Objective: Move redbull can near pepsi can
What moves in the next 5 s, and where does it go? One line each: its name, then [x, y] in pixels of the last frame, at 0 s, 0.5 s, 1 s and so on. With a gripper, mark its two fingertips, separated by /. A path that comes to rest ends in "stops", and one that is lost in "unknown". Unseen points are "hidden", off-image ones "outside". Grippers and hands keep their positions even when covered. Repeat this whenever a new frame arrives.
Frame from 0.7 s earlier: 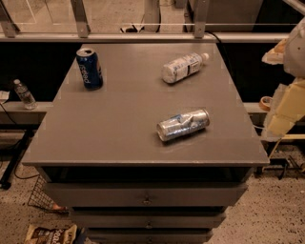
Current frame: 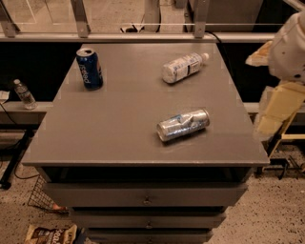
silver Red Bull can: [183, 125] [183, 125] [183, 125] [183, 125] [183, 123] [176, 114] [169, 106] [154, 95] [132, 83] [116, 78] [112, 84]
robot gripper: [260, 138]/[246, 62] [237, 143]/[213, 77] [213, 148]/[181, 91] [196, 143]/[177, 109] [189, 136]/[179, 116] [182, 128]/[172, 107] [175, 119]/[165, 98] [163, 108]/[152, 87] [141, 95]/[128, 75] [125, 88]/[112, 69] [121, 92]/[107, 74]

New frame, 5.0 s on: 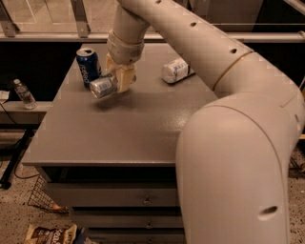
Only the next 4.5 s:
silver Red Bull can: [112, 84] [111, 85] [111, 84] [110, 82] [109, 81] [107, 81] stops
blue Pepsi can: [90, 69] [90, 69] [89, 68] [89, 67] [88, 66] [87, 65] stops
robot gripper: [121, 92]/[107, 74] [119, 93]/[106, 76] [118, 92]/[107, 75] [117, 90]/[107, 74] [115, 89]/[105, 73] [114, 89]/[104, 72] [124, 98]/[100, 60] [125, 95]/[101, 57] [134, 87]/[111, 49] [150, 80]/[130, 40]

